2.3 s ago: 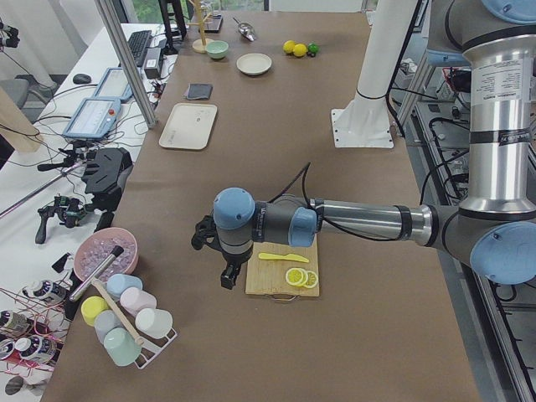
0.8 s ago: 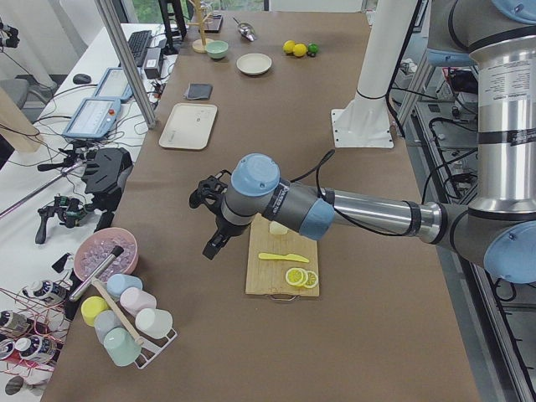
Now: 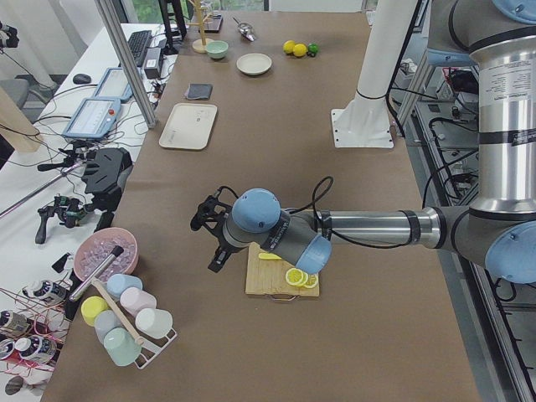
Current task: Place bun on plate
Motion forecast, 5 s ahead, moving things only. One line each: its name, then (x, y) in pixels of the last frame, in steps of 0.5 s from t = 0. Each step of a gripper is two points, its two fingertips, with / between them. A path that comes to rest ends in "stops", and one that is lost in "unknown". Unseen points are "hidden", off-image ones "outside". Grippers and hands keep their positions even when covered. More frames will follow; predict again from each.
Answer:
round cream plate: (254, 64) (254, 64) (254, 64) (254, 64) (254, 64) (253, 73) (253, 84) (255, 96) (267, 118) (276, 133) (276, 133)
left gripper: (210, 268)/(216, 271) (221, 251)/(227, 253) (224, 244)/(230, 246) (223, 244)/(229, 246) (222, 244)/(228, 245) (222, 243)/(228, 245) (221, 243)/(227, 245) (221, 243)/(227, 245) (221, 243)/(227, 245) (224, 243)/(229, 244) (233, 239)/(238, 240)
right gripper: outside (268, 21)/(270, 20) (265, 30)/(267, 29) (261, 44)/(263, 42) (257, 58)/(258, 55) (257, 68)/(259, 65) (258, 78)/(259, 75) (260, 89)/(262, 86) (270, 105)/(272, 103) (274, 110)/(276, 108) (262, 86)/(264, 84)

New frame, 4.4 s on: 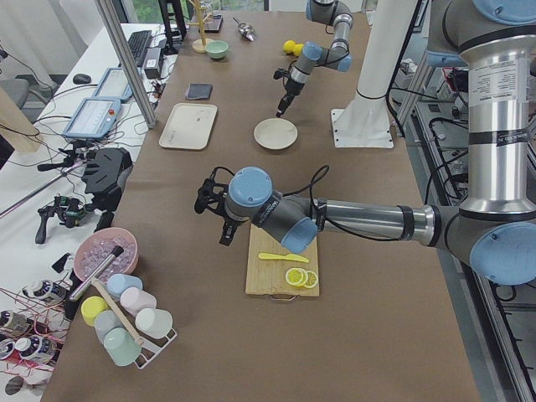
pale bun: hidden hidden hidden (278, 228) (278, 227) (278, 223) (274, 210) (263, 173) (266, 151) (270, 131) (271, 126)
left gripper: (221, 244)/(227, 245) (230, 240)/(236, 241) (239, 236)/(244, 237) (251, 235)/(256, 236) (270, 237)/(274, 237) (274, 231)/(276, 226) (273, 216)/(275, 208) (263, 181)/(265, 173) (269, 159)/(270, 152) (276, 138)/(276, 132) (275, 132)/(276, 126)
right gripper: (277, 117)/(279, 115) (266, 93)/(267, 91) (254, 69)/(256, 67) (248, 44)/(250, 43) (253, 24)/(255, 23) (253, 24)/(255, 23) (253, 23)/(255, 23) (255, 23)/(257, 23) (258, 21)/(260, 20) (261, 19)/(263, 18) (264, 18)/(265, 17)

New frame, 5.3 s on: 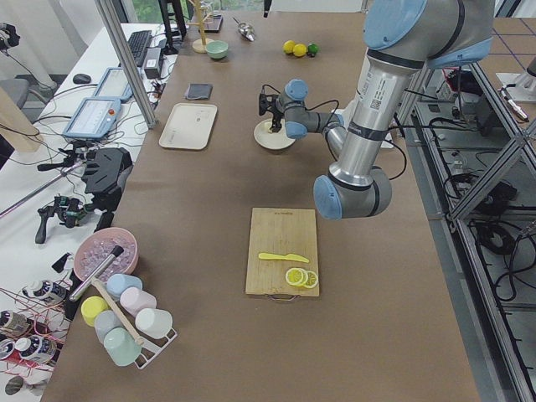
left gripper: (274, 131)/(275, 126) (251, 155)/(258, 143) (229, 178)/(241, 161) (216, 207)/(231, 190) (230, 253)/(239, 245) (240, 286)/(246, 284) (244, 298)/(251, 297) (249, 309)/(256, 310) (252, 316)/(259, 318) stops
right gripper: (265, 18)/(266, 17) (269, 19)/(271, 18) (274, 19)/(276, 19) (277, 20)/(279, 19) outside outside outside outside outside outside outside

